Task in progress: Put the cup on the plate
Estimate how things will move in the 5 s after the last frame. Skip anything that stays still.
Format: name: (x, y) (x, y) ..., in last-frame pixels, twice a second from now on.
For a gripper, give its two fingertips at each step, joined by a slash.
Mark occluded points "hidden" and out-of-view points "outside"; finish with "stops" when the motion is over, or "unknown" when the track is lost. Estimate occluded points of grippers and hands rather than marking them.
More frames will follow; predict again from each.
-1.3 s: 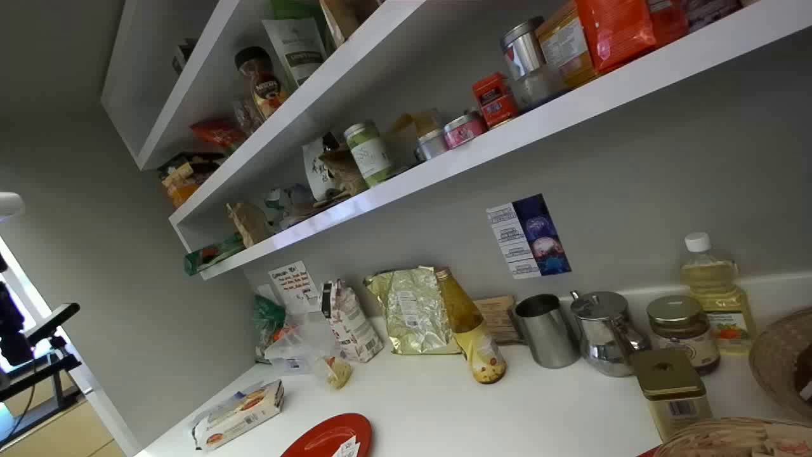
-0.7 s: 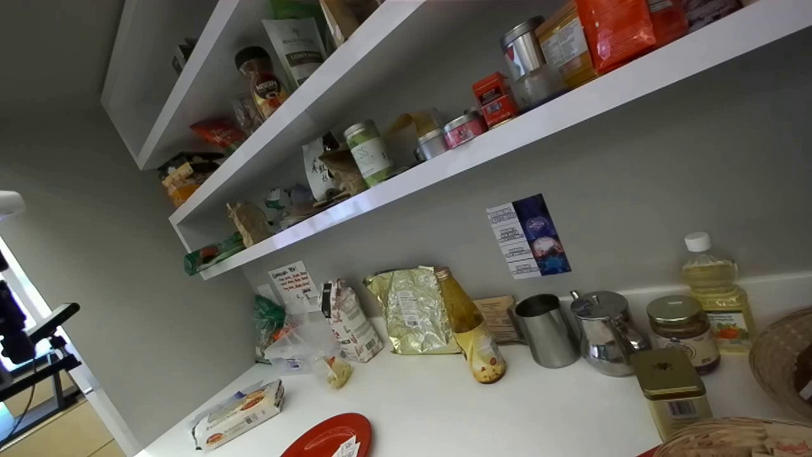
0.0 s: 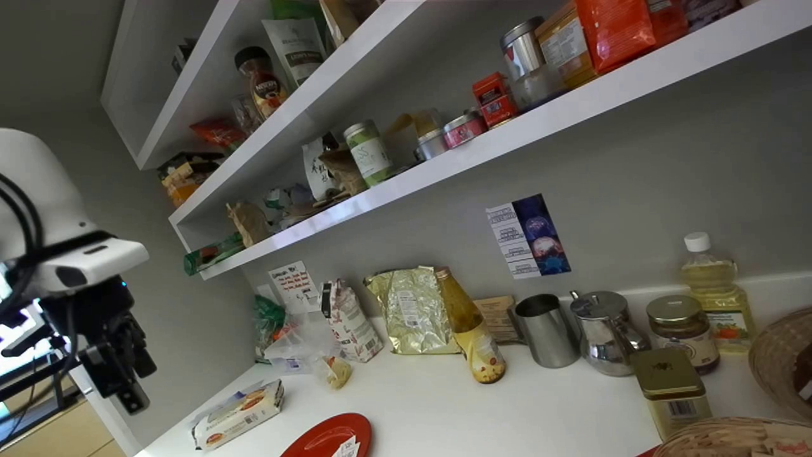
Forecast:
gripper: (141, 407)/(150, 375) outside/(176, 454) outside/(227, 449) outside/(266, 451) outside/(289, 452) outside outside outside outside outside outside

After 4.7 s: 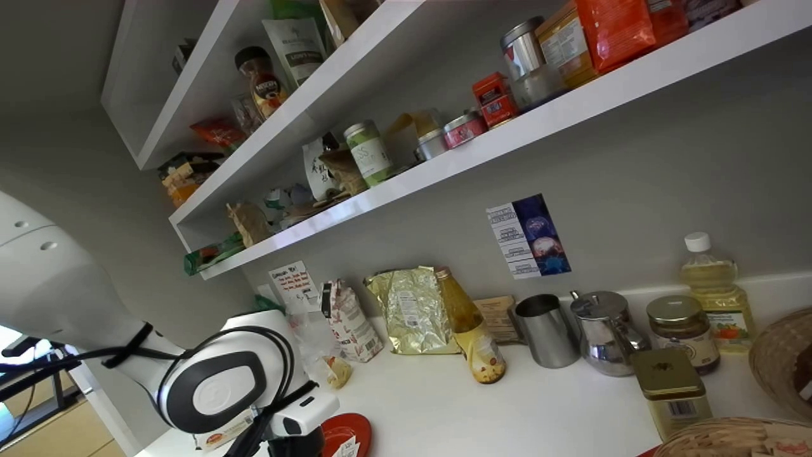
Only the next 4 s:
red cup: hidden (337, 452) (335, 428) (305, 417) (275, 425) (272, 430) (270, 434) (286, 442) (297, 448)
gripper: outside outside (343, 436)/(343, 434) (311, 427)/(311, 425) (279, 431)/(279, 430) (266, 450)/(266, 449) (276, 440)/(275, 439) (290, 453)/(289, 452) outside

